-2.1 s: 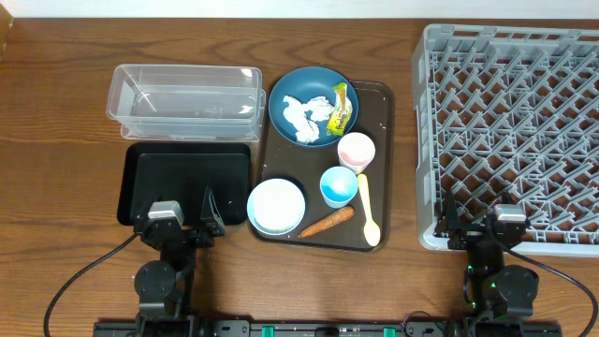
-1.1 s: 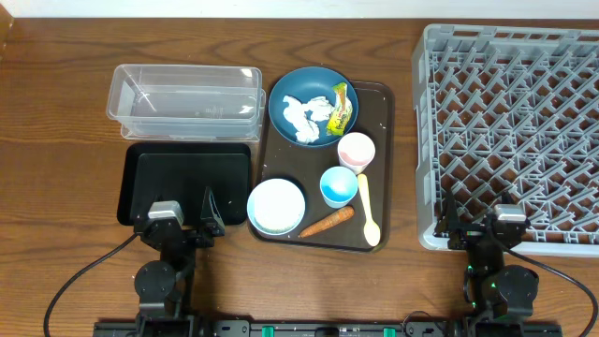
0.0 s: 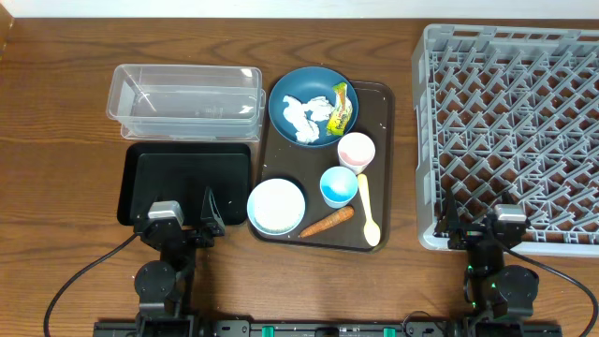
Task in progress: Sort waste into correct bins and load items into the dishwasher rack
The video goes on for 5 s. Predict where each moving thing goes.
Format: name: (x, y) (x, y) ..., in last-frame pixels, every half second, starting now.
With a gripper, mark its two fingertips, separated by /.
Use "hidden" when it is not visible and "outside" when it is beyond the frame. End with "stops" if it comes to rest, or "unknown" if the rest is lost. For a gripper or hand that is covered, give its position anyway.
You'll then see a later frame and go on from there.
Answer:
robot's left gripper: (163, 193)/(210, 190) (169, 198)/(212, 192) (172, 173)/(217, 165) (177, 173)/(222, 164) (214, 123)/(257, 122) (288, 89)/(327, 97) (304, 110)/(336, 118) (309, 84)/(342, 94) (317, 109)/(335, 114) (326, 114)/(327, 114) (324, 112)/(324, 112)
robot's right gripper: (449, 189)/(501, 192) (451, 187)/(504, 190) (455, 173)/(508, 177) (449, 162)/(500, 167) (447, 163)/(497, 169) (446, 165)/(496, 171) stops

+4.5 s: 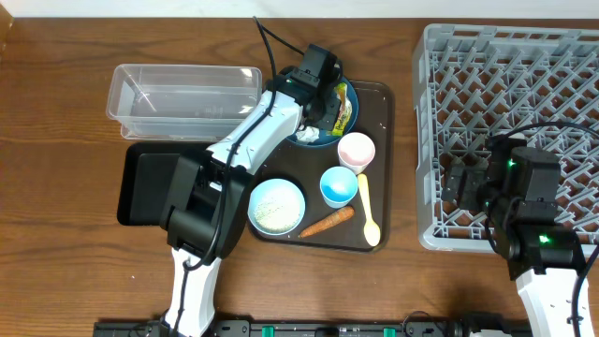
long crumpled white tissue: (299, 120) (299, 120) (299, 120) (299, 120) (299, 120) (299, 120) hidden hidden hidden (209, 112) (205, 113)
robot's left gripper: (326, 113)/(327, 114) (324, 114)/(325, 114) (273, 59)/(274, 59) (209, 69)/(228, 69) (242, 77)/(262, 78) (300, 117)/(319, 122) (310, 129)/(312, 129) (301, 102)/(302, 102) (229, 72)/(231, 72) (234, 70)/(256, 71) (312, 78)/(332, 83)

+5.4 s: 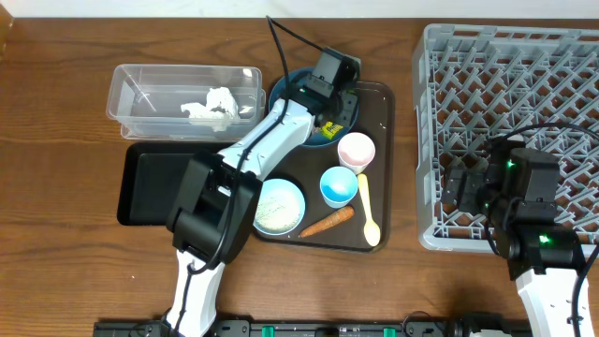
yellow-green snack wrapper: (338, 113) (337, 113) (339, 115) (339, 115) (339, 115) (339, 115) (337, 116) (334, 116) (320, 113) (288, 103) (251, 105)
robot's left gripper: (337, 99)/(356, 106) (339, 105)/(359, 112) (338, 109)/(355, 116) (340, 113)/(341, 113) (337, 105)/(354, 112) (341, 100)/(358, 107) (333, 103)/(350, 110) (331, 112)/(345, 117) (328, 122)/(329, 123) (302, 89)/(303, 89) (232, 79)/(233, 79)

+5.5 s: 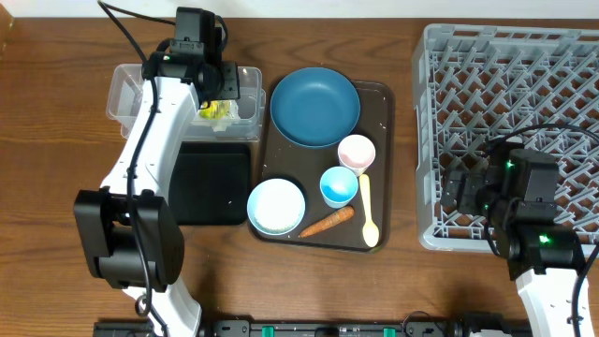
yellow-green snack wrapper: (214, 106) (228, 107) (229, 99) (229, 99) (229, 99) (229, 99) (229, 99) hidden hidden hidden hidden
pink cup: (356, 154) (356, 154) (356, 154) (356, 154) (357, 152) (345, 102) (364, 98) (378, 106) (389, 113) stops
robot's left gripper: (212, 83)/(235, 83) (251, 88)/(273, 88) (323, 134)/(343, 140) (340, 148)/(349, 151) (345, 144)/(346, 144) (325, 92)/(325, 92) (345, 94)/(346, 94) (358, 101)/(358, 100) (370, 109)/(370, 109) stops
robot's right gripper: (445, 172)/(494, 178) (445, 172)/(494, 178) (445, 172)/(494, 178) (445, 172)/(494, 178) (445, 172)/(495, 177) (452, 145)/(502, 151) (390, 160)/(414, 125) (388, 150)/(411, 105) (387, 144)/(407, 102) (389, 138)/(405, 104) (388, 139)/(405, 104)

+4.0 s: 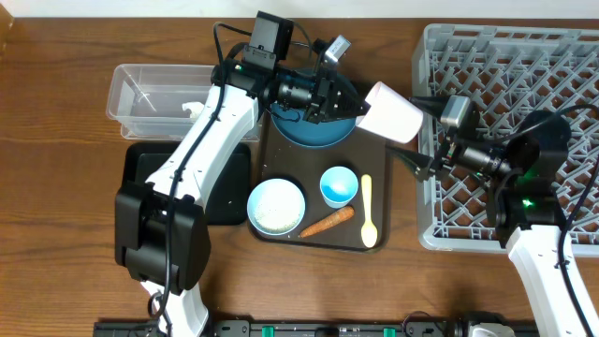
pink cup: (389, 113) (389, 114) (389, 114) (390, 115) (399, 119) (393, 130) (387, 134) (387, 129) (385, 124) (384, 122) (388, 126)
robot's left gripper: (370, 109)/(370, 109) (370, 109)/(370, 109) (370, 109)/(370, 109) (367, 108)/(369, 107) (319, 124)/(325, 123) (326, 102)/(330, 102) (350, 111)/(353, 110) (372, 125)/(375, 125) (372, 125)/(375, 125) (368, 124)/(374, 124) (323, 116)/(334, 116)
robot's right gripper: (387, 144)/(407, 102) (389, 138)/(405, 104) (388, 139)/(405, 104) (389, 143)/(403, 118) (396, 137)/(413, 122) (390, 149)/(404, 134) (387, 152)/(399, 136) (388, 146)/(400, 128) (389, 139)/(401, 119) (389, 137)/(401, 118) (390, 137)/(404, 123)

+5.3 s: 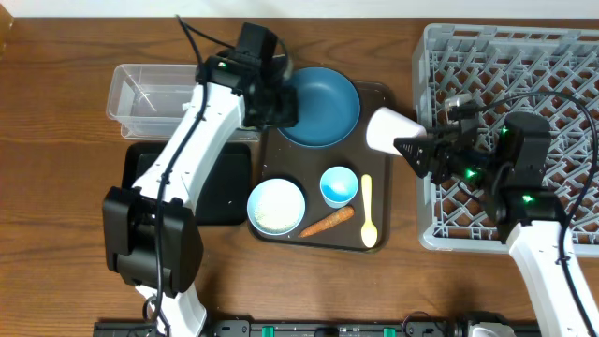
pink cup: (395, 132) (493, 136) (582, 152) hidden hidden hidden (597, 201) hidden hidden hidden hidden
robot's left gripper: (282, 119)/(295, 118) (235, 110)/(249, 110) (233, 111)/(247, 110) (232, 110)/(247, 110) (232, 111)/(247, 110) (232, 111)/(247, 111) (234, 114)/(249, 114) (276, 143)/(294, 145) (302, 174)/(320, 179) (314, 178)/(333, 184) (322, 179)/(329, 181)
robot's right gripper: (399, 141)/(416, 134) (491, 117)/(523, 119) (593, 141)/outside outside outside outside (597, 148)/outside (505, 106)/(536, 121) (443, 112)/(481, 114) stops

